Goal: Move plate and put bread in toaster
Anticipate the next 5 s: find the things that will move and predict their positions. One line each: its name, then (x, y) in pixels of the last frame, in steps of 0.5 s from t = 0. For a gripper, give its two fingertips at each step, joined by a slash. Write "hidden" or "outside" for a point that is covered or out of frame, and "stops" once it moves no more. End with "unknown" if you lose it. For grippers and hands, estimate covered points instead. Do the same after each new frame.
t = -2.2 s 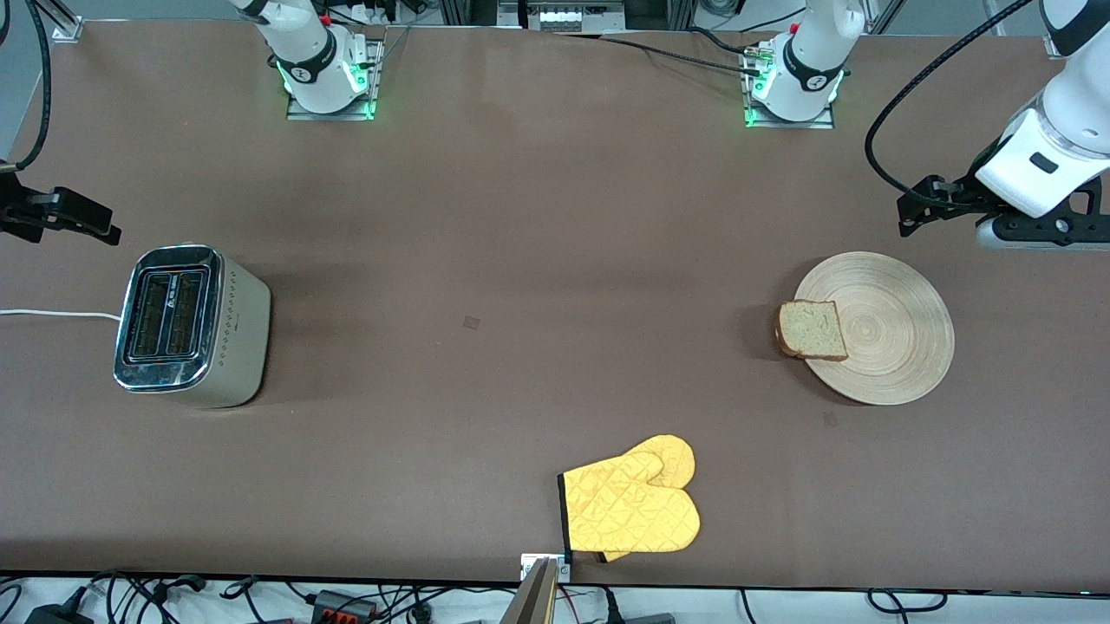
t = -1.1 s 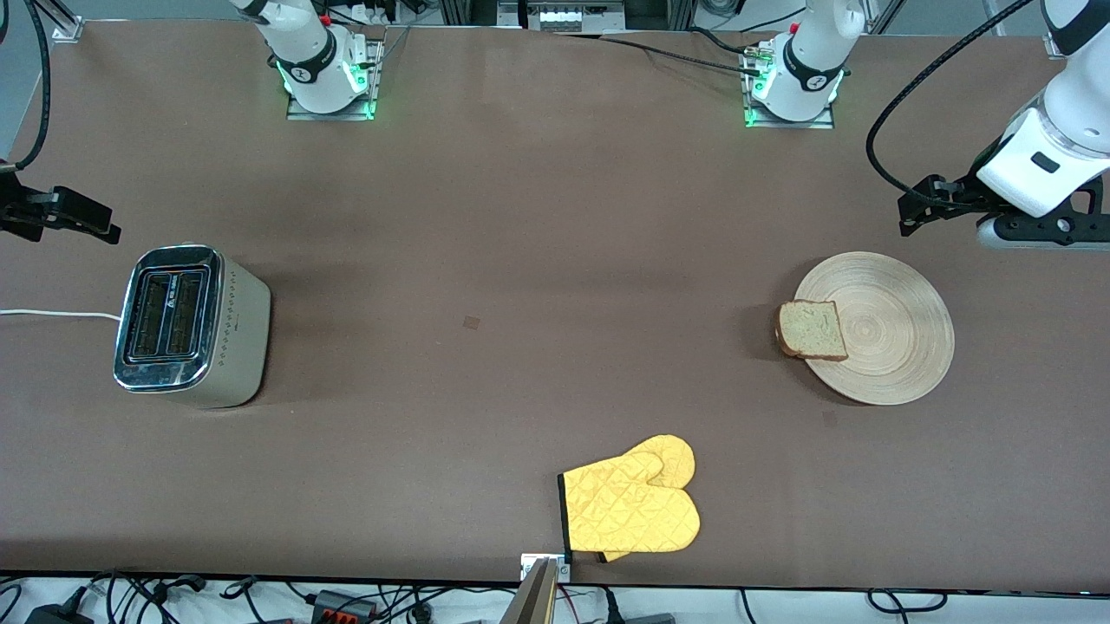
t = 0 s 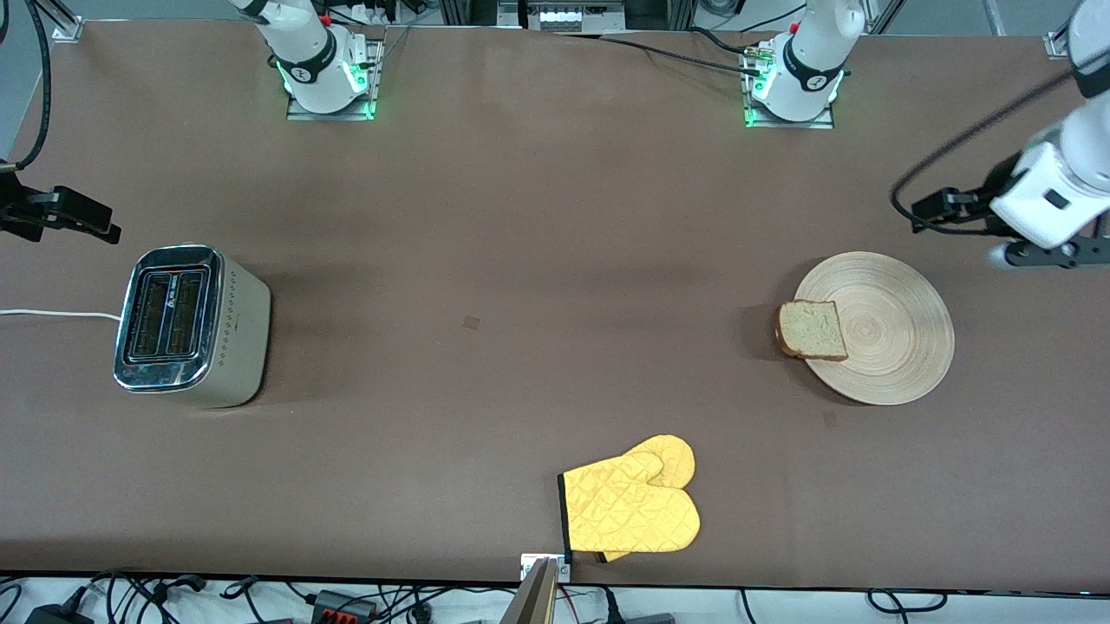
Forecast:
round wooden plate: (874, 328) (874, 328) (874, 328) (874, 328) (874, 328) (874, 328) (874, 328) (851, 310) (768, 304) (669, 304) (579, 302)
slice of bread: (812, 329) (812, 329) (812, 329) (812, 329) (812, 329) (812, 329) (810, 331) (782, 302) (697, 289) (601, 291) (515, 293)
robot's left gripper: (917, 226)/(984, 223) (990, 247)/(1047, 243) (1005, 268)/(1028, 271) (983, 297)/(987, 306) (944, 312)/(944, 319) (930, 318)/(930, 320) (930, 318)/(930, 319) (917, 307)/(917, 308) (838, 312)/(838, 313) (716, 317)/(718, 318) (639, 304)/(641, 306)

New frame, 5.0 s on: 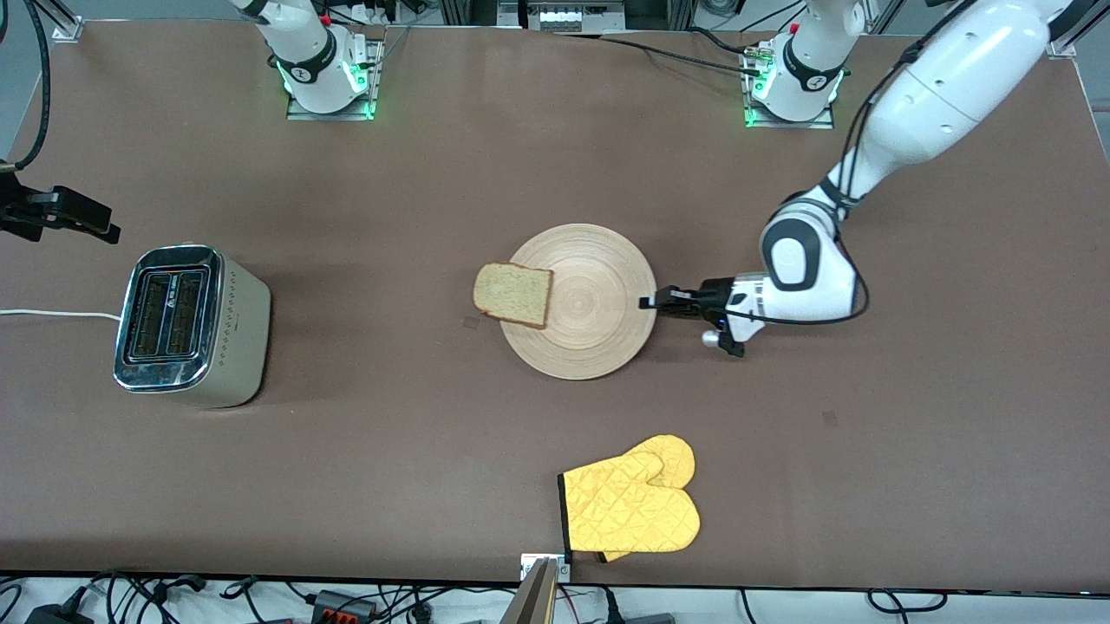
round wooden plate: (578, 302) (553, 297) stops
slice of bread: (513, 293) (490, 289) stops
robot's left gripper: (638, 304)/(639, 305) (616, 303)/(625, 307) (673, 298)/(687, 314) (788, 284)/(801, 308) (878, 265)/(905, 292) (869, 243)/(923, 273) (947, 255)/(1017, 265) (948, 196)/(1024, 205) (944, 206)/(1017, 214) (940, 207)/(1014, 215) (931, 207)/(1007, 216)
robot's right gripper: (43, 235)/(114, 237) (44, 236)/(115, 238) (53, 239)/(123, 241) (107, 252)/(173, 249) (159, 270)/(215, 265) (238, 298)/(282, 296) (332, 296)/(371, 294) (398, 302)/(431, 298) (423, 293)/(454, 286) (432, 292)/(459, 287) (443, 290)/(468, 285)

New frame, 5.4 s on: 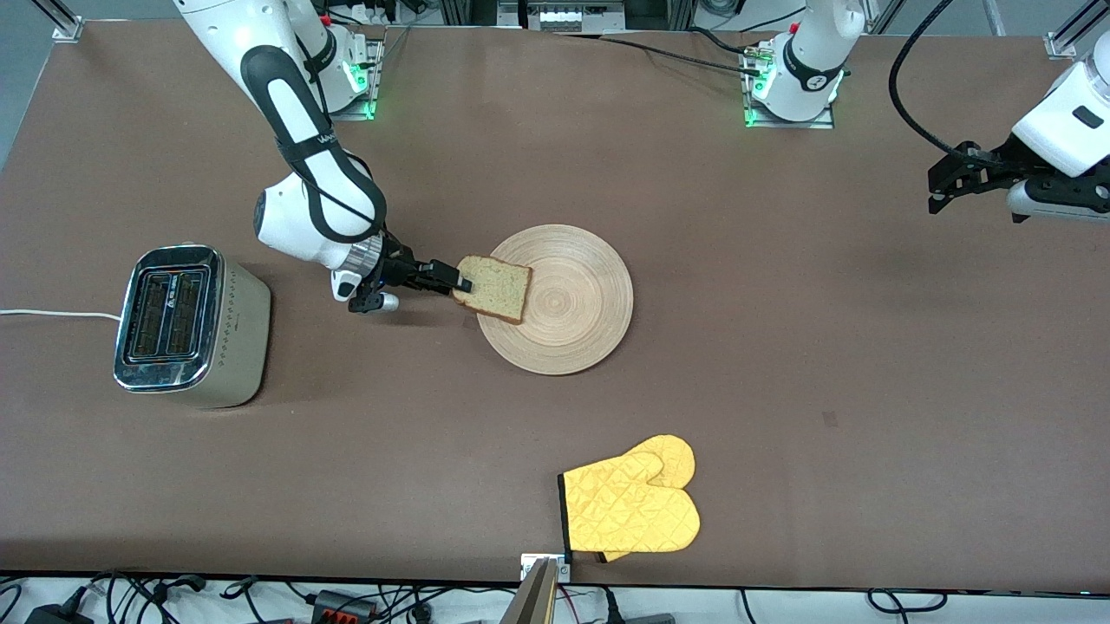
slice of bread: (493, 288) (493, 288) (484, 297) (434, 296) (342, 260) (250, 224) (155, 229) (115, 260) (142, 283) (147, 293) (156, 309)
robot's right gripper: (449, 290)/(469, 287) (460, 290)/(465, 289) (459, 292)/(463, 292) (423, 308)/(425, 308) (328, 286)/(331, 286) (220, 233)/(224, 232) (111, 241)/(117, 241) (69, 271)/(76, 269) (109, 293)/(116, 293) (112, 302)/(118, 302) (126, 321)/(132, 321)

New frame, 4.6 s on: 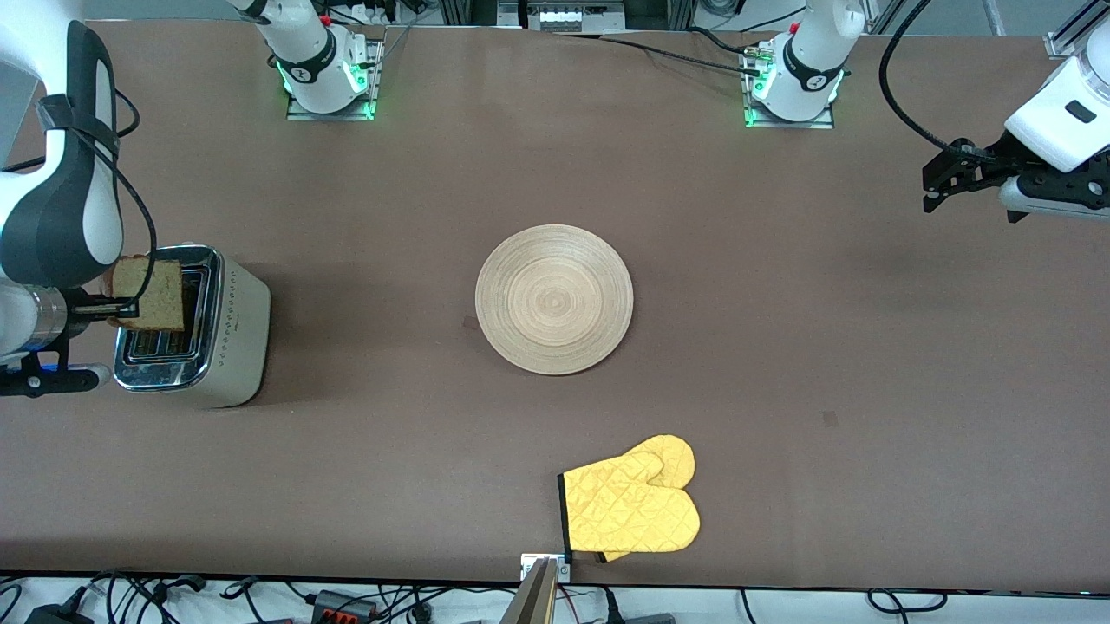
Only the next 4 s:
slice of bread: (147, 295) (159, 313) (166, 318) (183, 319) stops
robot's right gripper: (115, 305)/(122, 305) (127, 324)/(133, 324) (135, 329)/(144, 329) (125, 323)/(172, 322) (62, 272)/(132, 273) (68, 265)/(138, 264) (64, 266)/(135, 277) (82, 232)/(153, 242) (78, 227)/(144, 237)

